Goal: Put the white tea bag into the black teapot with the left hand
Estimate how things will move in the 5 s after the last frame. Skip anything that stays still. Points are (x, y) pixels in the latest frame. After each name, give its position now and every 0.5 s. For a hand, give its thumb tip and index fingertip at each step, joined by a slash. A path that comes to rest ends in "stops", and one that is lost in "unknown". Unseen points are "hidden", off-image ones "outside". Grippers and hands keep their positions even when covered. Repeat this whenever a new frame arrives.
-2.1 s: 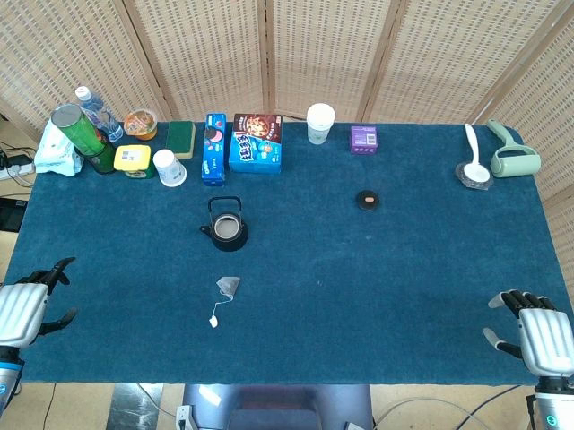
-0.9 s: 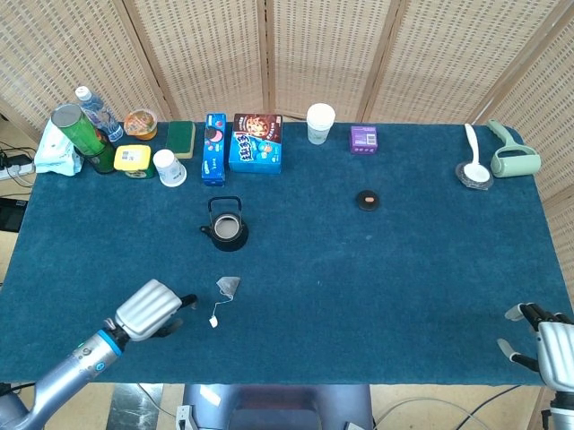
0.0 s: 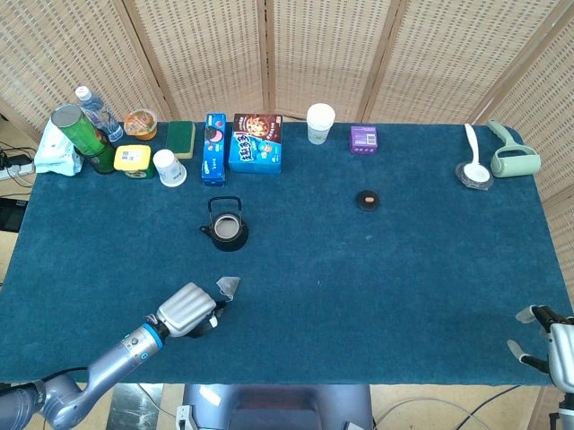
white tea bag: (228, 288) (228, 288) (228, 288) (228, 288) (228, 288) (228, 288) (228, 288) (228, 287) (223, 281) (219, 260) (224, 240)
left robot hand: (213, 323)/(222, 310) (214, 323)/(222, 311) (216, 323)/(222, 312) (216, 321)/(221, 313) (215, 321)/(220, 314) (215, 319)/(220, 313) (215, 314)/(219, 309) (214, 295)/(218, 288) (213, 267)/(216, 261) (209, 240)/(211, 234) (205, 218)/(207, 212)

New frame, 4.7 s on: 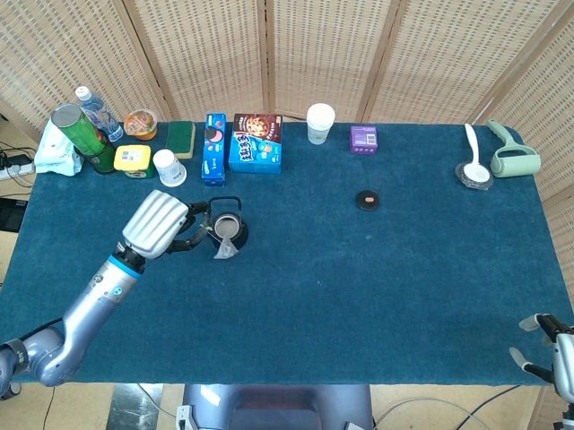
white tea bag: (225, 249) (223, 234) (221, 228) (224, 228) stops
left robot hand: (206, 229)/(208, 223) (204, 211)/(206, 204) (205, 206)/(207, 200) (207, 217)/(209, 211) (199, 235)/(201, 228) (194, 258)/(196, 252) (187, 271)/(199, 244) (191, 266)/(208, 237) (194, 258)/(219, 224) (196, 257)/(222, 224) (199, 256)/(223, 226)

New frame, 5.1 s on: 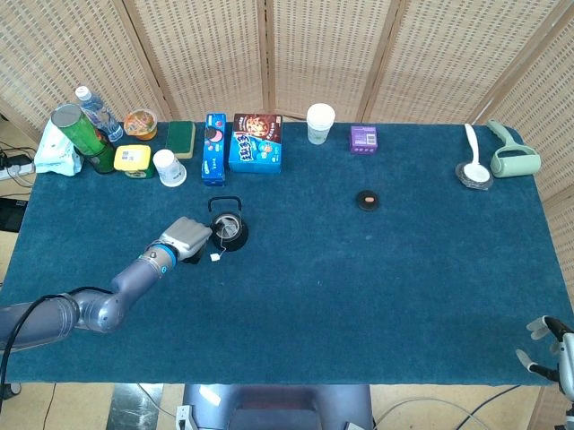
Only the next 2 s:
left robot hand: (200, 256)/(223, 227) (213, 260)/(232, 231) (203, 255)/(226, 221) (179, 244)/(203, 207) (114, 273)/(120, 223)
right robot hand: (517, 350)/(527, 327) (520, 351)/(531, 329) (517, 350)/(528, 327) (507, 341)/(516, 318) (489, 325)/(495, 299)

